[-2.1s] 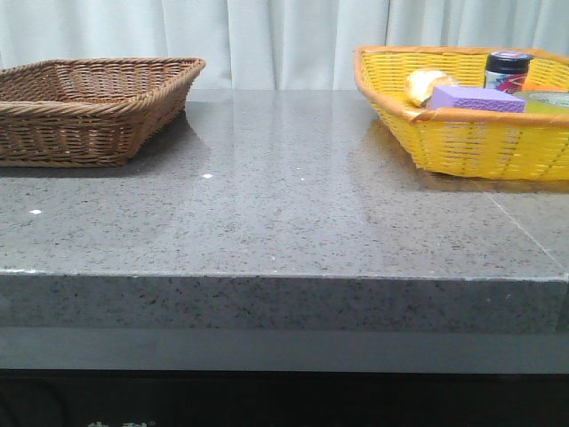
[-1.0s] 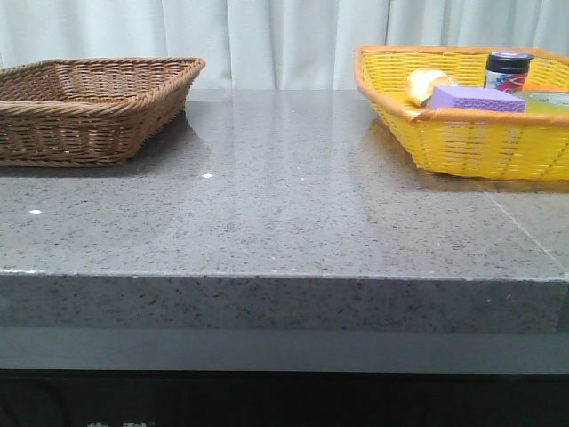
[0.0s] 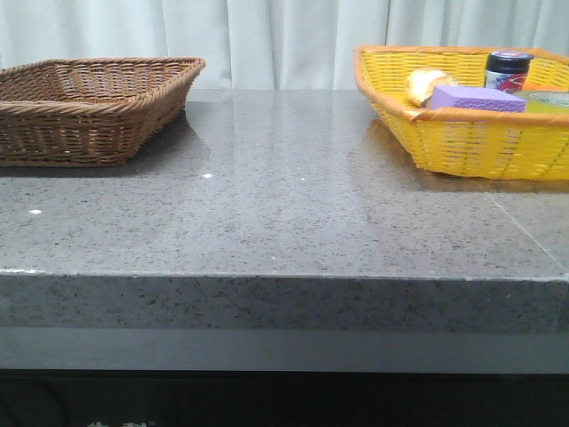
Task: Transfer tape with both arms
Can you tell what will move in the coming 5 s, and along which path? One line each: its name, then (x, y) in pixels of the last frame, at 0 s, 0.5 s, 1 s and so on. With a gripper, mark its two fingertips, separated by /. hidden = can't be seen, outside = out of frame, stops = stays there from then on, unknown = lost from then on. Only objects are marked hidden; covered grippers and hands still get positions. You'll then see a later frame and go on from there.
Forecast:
robot's right gripper: outside outside outside outside outside outside (558, 110)/outside (564, 133)/outside outside outside outside

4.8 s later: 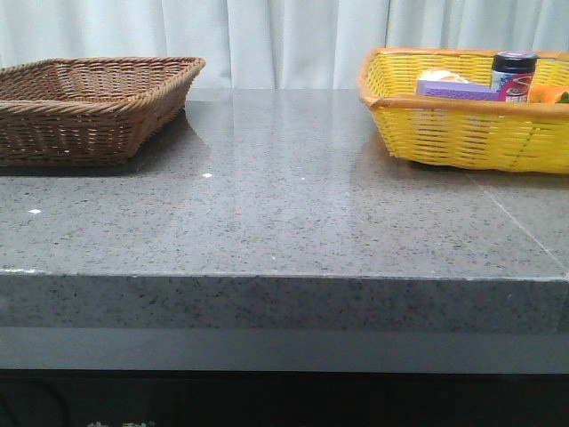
yellow tape roll: hidden (250, 100) (252, 121) (255, 157) (255, 164) stops
robot's left gripper: outside outside outside outside outside outside outside (185, 12)/(232, 16) (265, 123)/(306, 137) (275, 171)/(307, 185) (285, 172)/(299, 177)
robot's right gripper: outside (280, 53)/(296, 50) (277, 134)/(290, 126) (262, 87)/(290, 75) outside outside outside stops

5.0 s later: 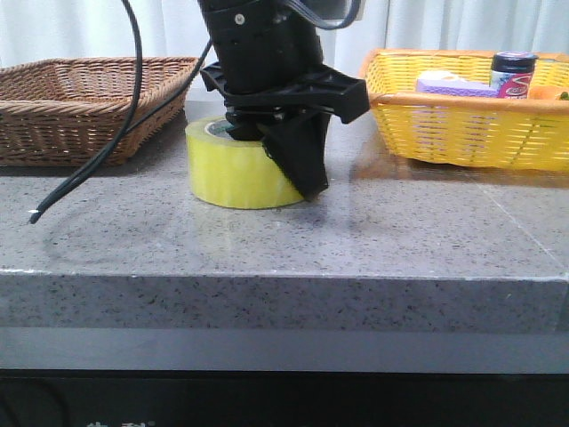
yellow tape roll: (252, 161) (207, 53) (118, 9) (69, 37) (66, 85) (65, 104) stops
robot's left gripper: (285, 172)/(299, 177) (259, 46)/(272, 50) (151, 20)/(164, 23) (64, 37)/(77, 41) (96, 112)/(109, 114) (89, 107)/(121, 112) (83, 9)/(118, 9) outside outside stops

